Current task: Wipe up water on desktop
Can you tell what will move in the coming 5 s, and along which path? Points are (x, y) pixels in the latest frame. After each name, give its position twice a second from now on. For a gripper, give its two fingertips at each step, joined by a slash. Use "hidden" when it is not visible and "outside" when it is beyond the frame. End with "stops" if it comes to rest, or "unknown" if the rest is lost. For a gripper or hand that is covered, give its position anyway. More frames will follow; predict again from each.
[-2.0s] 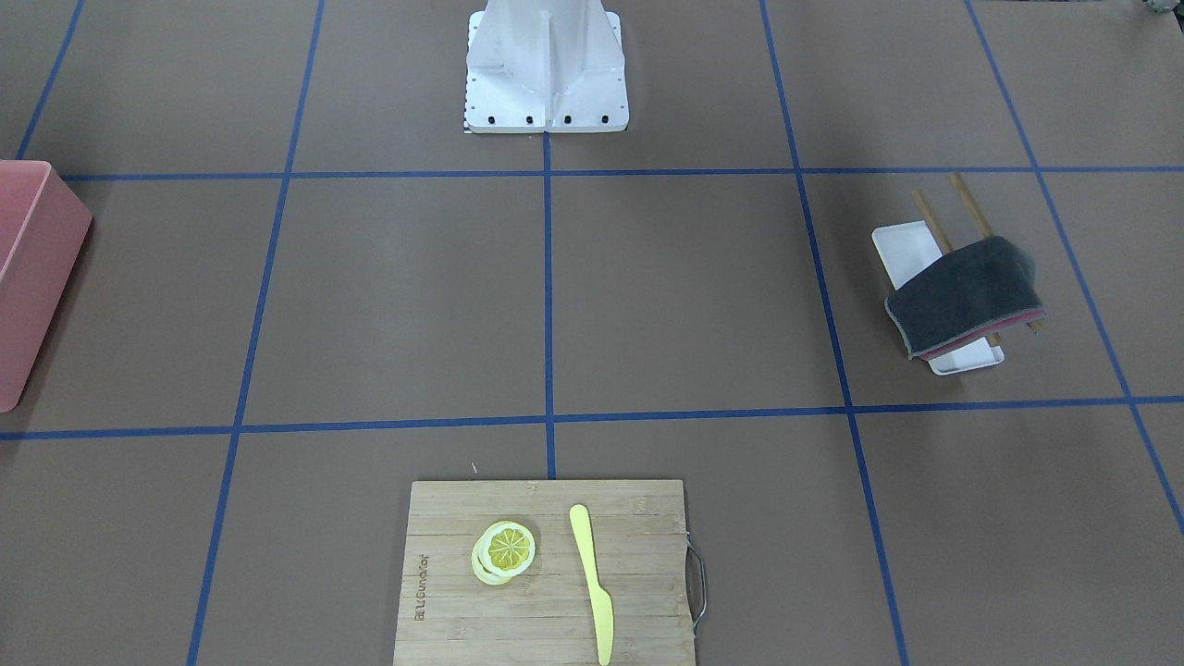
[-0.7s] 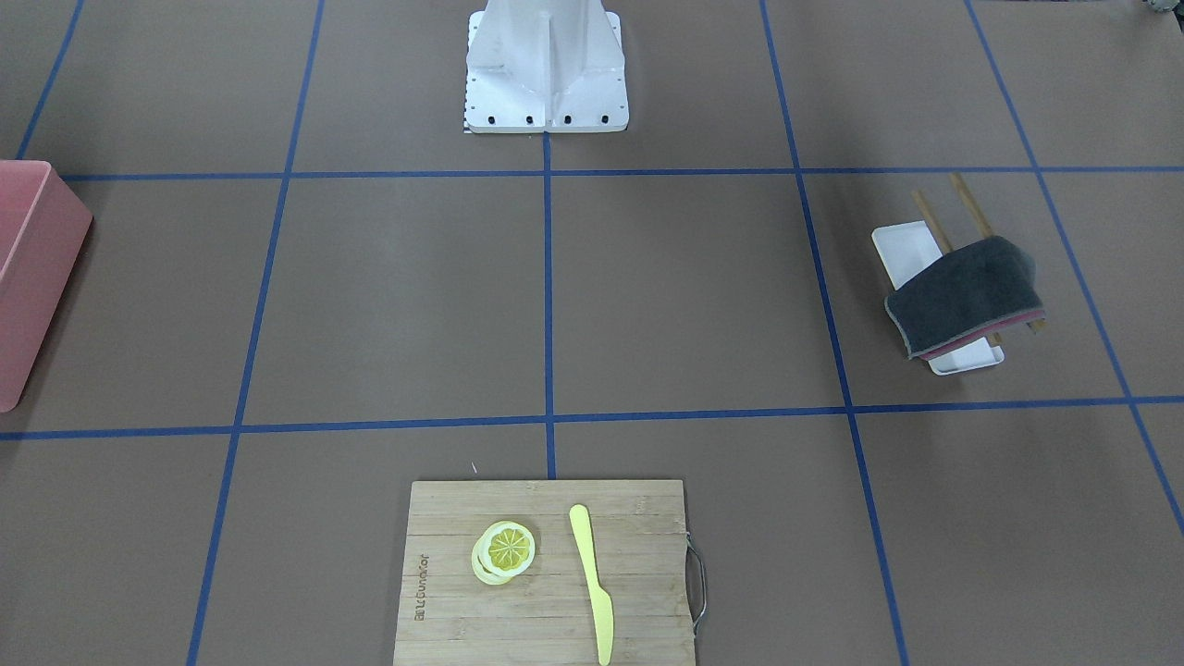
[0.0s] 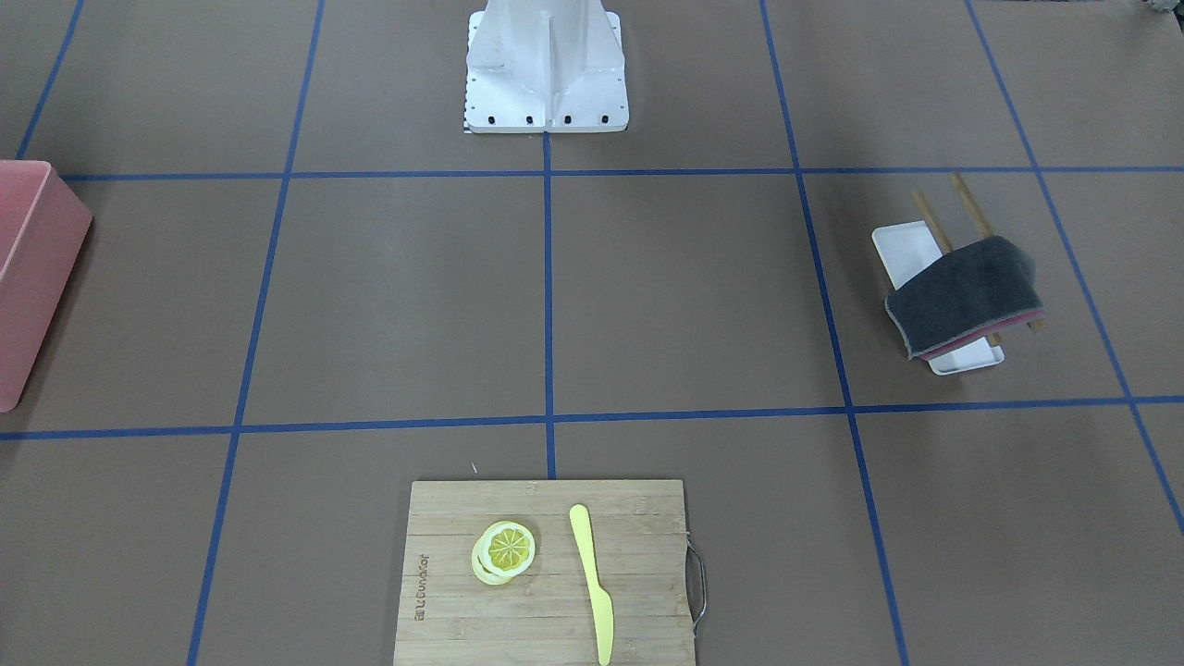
robot's left gripper: outside outside outside outside outside outside (1175, 279)/(1111, 282) (1090, 275)/(1032, 281) (1049, 276)/(1001, 281) (1036, 279)/(1005, 282) (1036, 280)/(1009, 284)

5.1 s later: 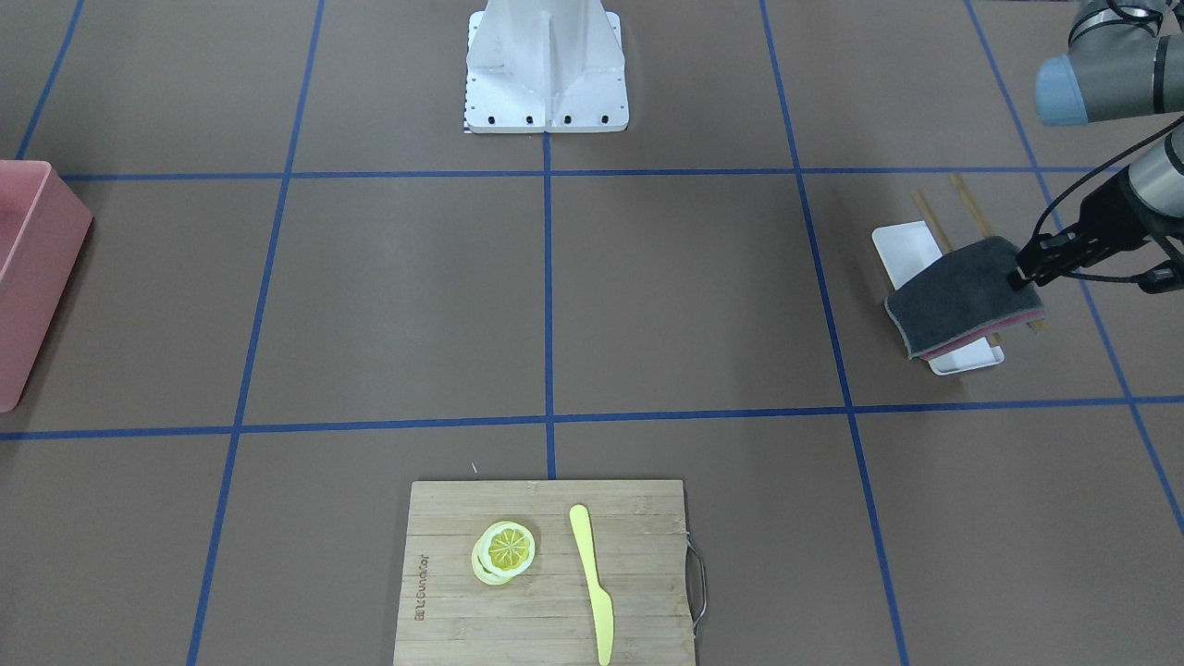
grey and pink cloth: (964, 296) (978, 296) (991, 296) (1005, 296) (957, 299) (902, 301) (716, 294) (613, 276) (571, 262) (530, 243) (499, 228)
robot's left gripper: (1035, 280)/(1010, 284) (1023, 282)/(1020, 282) (1024, 280)/(1022, 280) (1060, 275)/(1059, 275) (1053, 274)/(1052, 275) (869, 272)/(868, 273) (723, 272)/(721, 273) (620, 252)/(619, 253) (578, 234)/(577, 235) (527, 210)/(525, 211) (509, 204)/(508, 205)
robot's right gripper: outside outside outside outside outside outside (21, 276)/outside (259, 262)/(197, 326) (438, 223)/(389, 281) (475, 196)/(431, 255) (489, 184)/(447, 243)

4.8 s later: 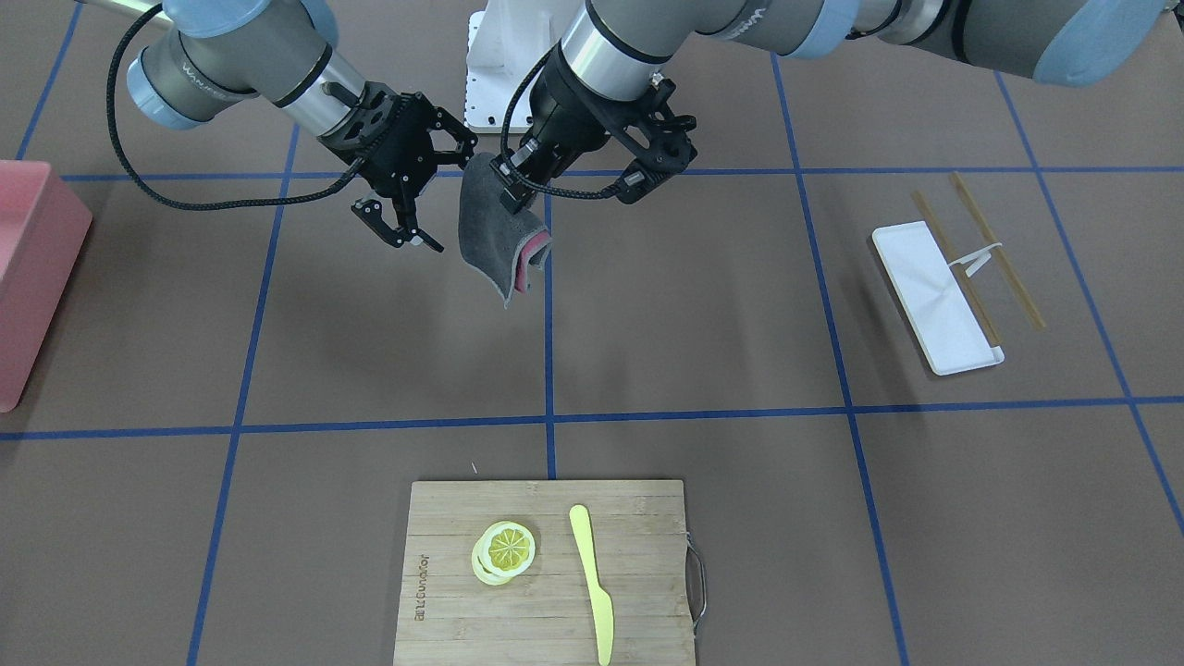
grey and pink cloth: (501, 229) (496, 226) (496, 229) (483, 237) (414, 264) (346, 292) (288, 313) (324, 282) (359, 251) (393, 221) (329, 290)
robot's left gripper: (513, 205)/(512, 206) (506, 203)/(505, 203) (504, 211)/(502, 212) (512, 218)/(492, 229) (575, 222)/(527, 255) (672, 219)/(626, 254) (764, 219)/(714, 250) (788, 222)/(740, 254) (798, 225)/(748, 256) (858, 229)/(805, 259) (983, 194)/(921, 212)
robot's right gripper: (485, 188)/(442, 247) (492, 185)/(451, 240) (484, 210)/(478, 217) (481, 213)/(480, 214) (460, 228)/(459, 229) (358, 277)/(357, 277) (292, 279)/(290, 280) (292, 258)/(290, 259) (364, 202)/(363, 203) (422, 172)/(420, 172) (366, 253)/(365, 253)

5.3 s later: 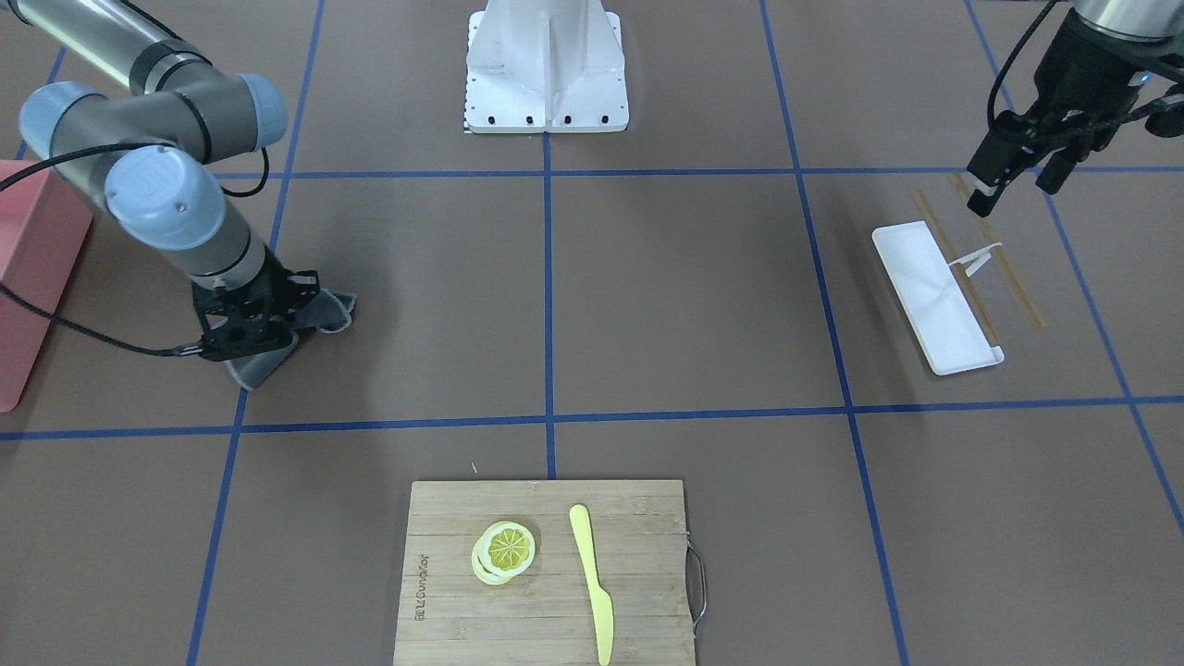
grey and pink cloth: (285, 337) (250, 352) (241, 342) (292, 277) (336, 220) (303, 276) (232, 296) (158, 313) (85, 330) hidden hidden
robot's left gripper: (1042, 192)/(977, 213) (1149, 187)/(1066, 200) outside/(1106, 208) outside/(1166, 225) stops
robot's right gripper: (292, 315)/(291, 315) (225, 351)/(223, 352) (280, 284)/(278, 284) (355, 191)/(353, 191) (349, 167)/(348, 167) (299, 247)/(297, 248) (255, 315)/(254, 315) (198, 358)/(196, 358) (62, 295)/(60, 295) outside outside

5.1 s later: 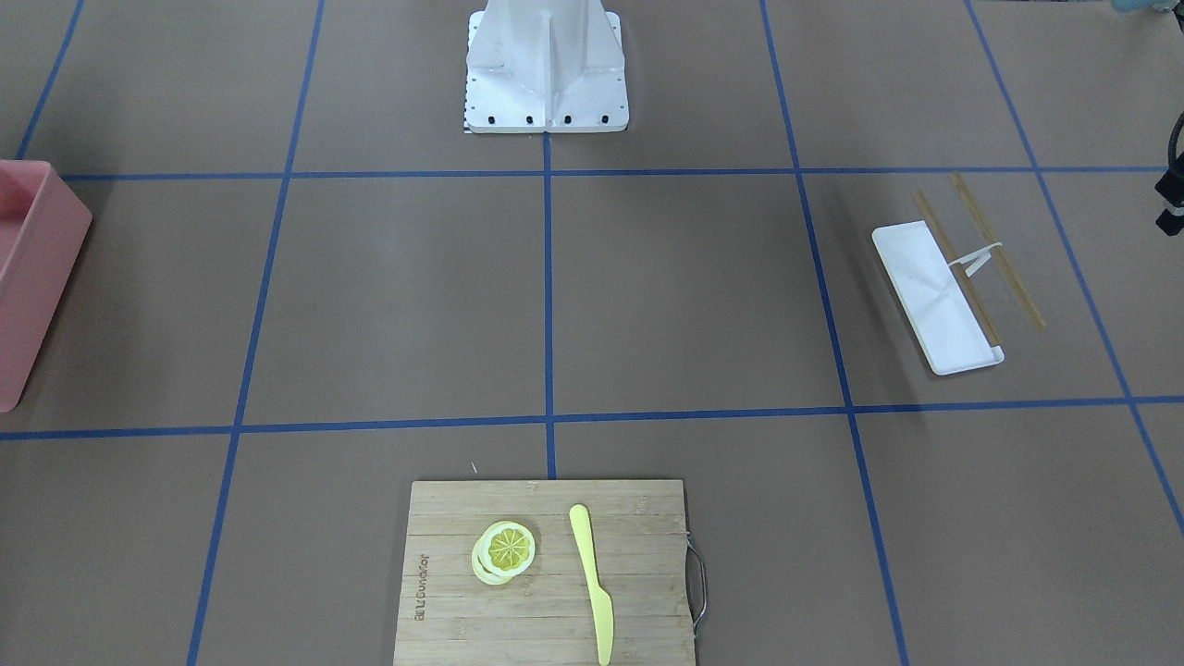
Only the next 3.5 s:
robot's left gripper: outside/(1166, 230) outside/(1174, 233) outside outside stops

